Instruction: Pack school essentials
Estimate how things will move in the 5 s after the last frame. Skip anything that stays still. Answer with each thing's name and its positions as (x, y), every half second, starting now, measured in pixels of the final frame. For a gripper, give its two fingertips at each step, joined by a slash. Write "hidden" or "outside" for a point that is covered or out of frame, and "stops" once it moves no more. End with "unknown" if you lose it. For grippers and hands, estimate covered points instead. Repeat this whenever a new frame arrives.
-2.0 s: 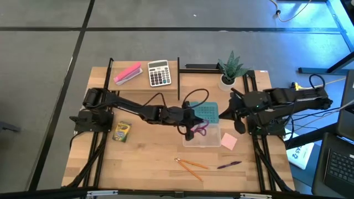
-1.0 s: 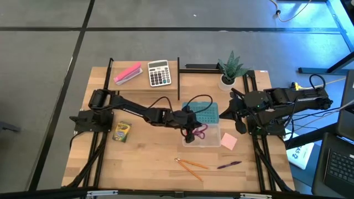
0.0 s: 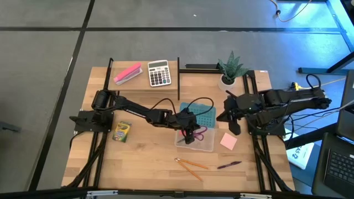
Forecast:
robot's left gripper: (200, 128)/(200, 128) (200, 127)/(200, 127) (200, 127)/(200, 127) (200, 127)/(200, 127) (200, 127)/(200, 127) (200, 127)/(200, 127) (200, 125)/(200, 128) (200, 124)/(201, 128) (200, 121)/(201, 126) (200, 118)/(201, 123) (200, 113)/(201, 118)
robot's right gripper: (217, 120)/(217, 119) (213, 124)/(214, 121) (208, 130)/(210, 127) (204, 129)/(206, 126) (205, 130)/(206, 128) (205, 129)/(206, 128) (205, 129)/(205, 128) (206, 129)/(207, 128) stops

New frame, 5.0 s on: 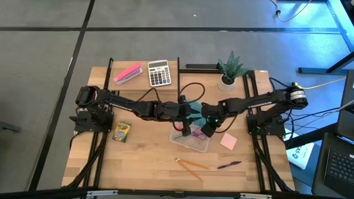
clear pencil box with teal lid: (193, 126) (193, 124) (193, 123) (193, 123) (193, 123) (194, 123) (194, 123) (196, 122) (198, 120) stops
robot's left gripper: (200, 113)/(201, 118) (200, 113)/(201, 118) (200, 113)/(201, 118) (200, 113)/(201, 118) (200, 114)/(201, 118) (196, 109)/(197, 114) (193, 107)/(194, 112) (193, 107)/(194, 112) (192, 108)/(194, 113) (177, 116)/(179, 120) (144, 123)/(147, 126)
robot's right gripper: (208, 130)/(208, 129) (208, 131)/(209, 130) (208, 131)/(209, 130) (207, 132)/(210, 129) (206, 130)/(208, 127) (202, 134)/(203, 131) (205, 137)/(207, 133) (209, 133)/(211, 129) (212, 127)/(213, 123) (210, 125)/(212, 121) (197, 129)/(197, 125)

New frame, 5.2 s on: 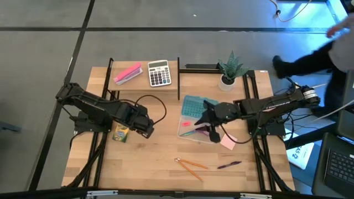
robot's left gripper: (139, 126)/(142, 128) (130, 131)/(134, 133) (129, 131)/(132, 133) (127, 134)/(130, 136) (119, 132)/(123, 134) (119, 131)/(123, 133) (118, 130)/(127, 133) (115, 130)/(128, 135) (111, 133)/(125, 137) (113, 136)/(126, 140) (114, 136)/(127, 140)

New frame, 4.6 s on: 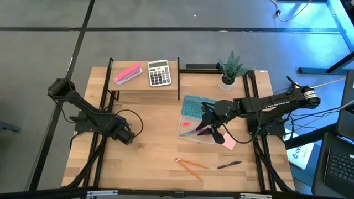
yellow crayon box: (122, 132) (122, 131) (123, 131) (123, 130) (123, 130) (123, 130) (123, 130) (126, 131) (132, 132) (141, 132) (152, 133)
robot's left gripper: (113, 136)/(127, 140) (115, 136)/(128, 140) (117, 134)/(130, 138) (117, 134)/(130, 138) (118, 133)/(130, 137) (119, 134)/(129, 137) (119, 134)/(129, 137) (120, 134)/(129, 137) (125, 135)/(134, 140) (134, 136)/(141, 143) (147, 134)/(153, 140)

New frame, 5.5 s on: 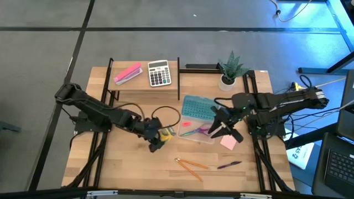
yellow crayon box: (165, 134) (183, 128) (189, 125) (190, 125) (192, 126) (193, 127) (192, 128) (190, 129) stops
robot's left gripper: (159, 135)/(163, 144) (180, 126)/(181, 137) (184, 122)/(185, 132) (185, 122)/(186, 132) (187, 123)/(187, 134) (189, 123)/(188, 134) (188, 123)/(187, 134) (188, 123)/(188, 135) (188, 121)/(188, 135) (186, 122)/(187, 136) (174, 135)/(177, 149)
robot's right gripper: (211, 138)/(208, 134) (216, 133)/(213, 129) (214, 129)/(213, 125) stops

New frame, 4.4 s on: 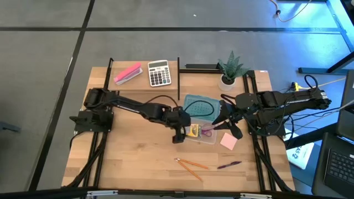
robot's left gripper: (187, 122)/(187, 136) (178, 131)/(181, 146) (167, 136)/(172, 150) (160, 135)/(163, 150) (155, 136)/(157, 153) stops
robot's right gripper: (214, 129)/(212, 125) (214, 129)/(212, 125) (213, 129)/(212, 125) (209, 136)/(208, 132) (207, 153)/(207, 152) (206, 161)/(206, 159) (199, 167)/(198, 163) stops

